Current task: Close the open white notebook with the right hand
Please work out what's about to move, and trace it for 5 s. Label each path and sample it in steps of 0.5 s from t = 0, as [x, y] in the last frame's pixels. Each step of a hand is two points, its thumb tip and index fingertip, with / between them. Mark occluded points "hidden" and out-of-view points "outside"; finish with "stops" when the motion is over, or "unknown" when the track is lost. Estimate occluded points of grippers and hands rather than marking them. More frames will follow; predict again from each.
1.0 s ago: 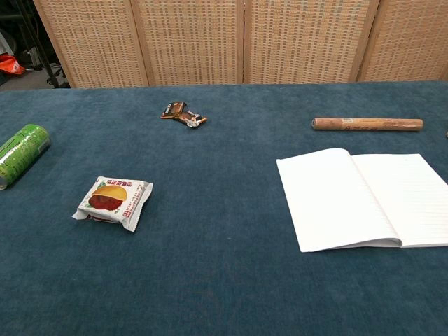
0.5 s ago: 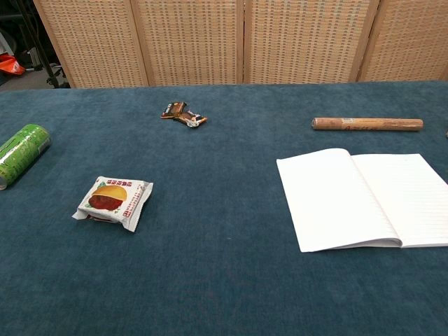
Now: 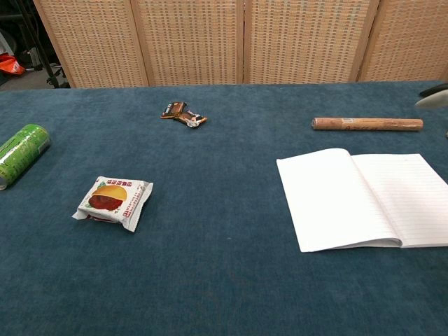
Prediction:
white notebook with yellow spine: [374, 199] [374, 199] [374, 199] [374, 199] [374, 199] [374, 199] [376, 193] [378, 189] [383, 182] [393, 172] [407, 165]
right robot hand: [447, 204]/[415, 105] [402, 250]/[332, 162] [368, 249]/[307, 174] [359, 249]/[300, 178] [353, 253]/[295, 183] [349, 253]/[294, 188] [340, 233]/[297, 190] [337, 221]/[301, 187] [349, 205]/[317, 173] [381, 186]/[360, 156] [418, 180]/[417, 156]

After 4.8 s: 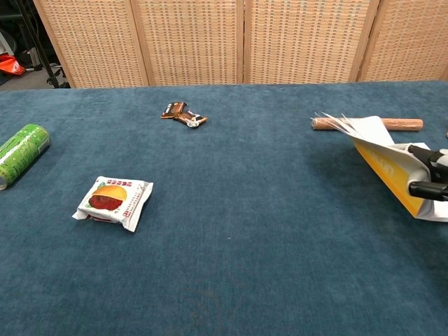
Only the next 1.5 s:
white notebook with yellow spine: [402, 168] [414, 160] [418, 168] [421, 173]
right robot hand: [408, 183]/[399, 153] [434, 176]/[445, 160] outside outside

